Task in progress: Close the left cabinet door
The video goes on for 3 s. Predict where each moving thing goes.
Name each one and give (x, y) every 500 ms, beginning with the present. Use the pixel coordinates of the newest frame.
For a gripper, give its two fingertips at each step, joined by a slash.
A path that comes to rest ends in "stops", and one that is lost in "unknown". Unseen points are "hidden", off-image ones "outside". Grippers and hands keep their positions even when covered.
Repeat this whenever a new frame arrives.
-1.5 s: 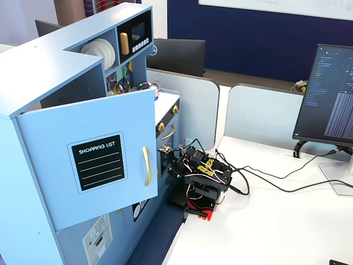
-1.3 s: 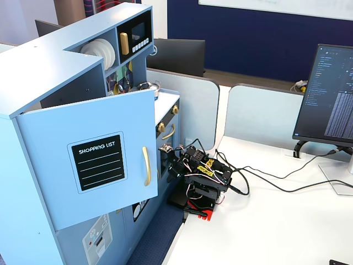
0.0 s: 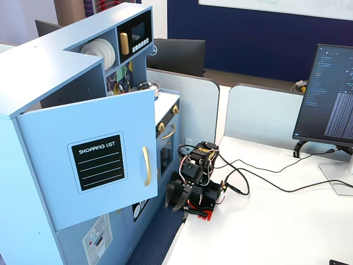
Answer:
blue cabinet door with shopping list panel: (94, 156) (94, 156) (92, 153) (75, 142) (72, 142) stops
black robot gripper: (166, 207)/(173, 211) (158, 216)/(166, 221) (139, 213)/(149, 216) (107, 169)/(109, 176) (125, 174)/(127, 177) (155, 181)/(156, 182) (162, 184)/(164, 185)

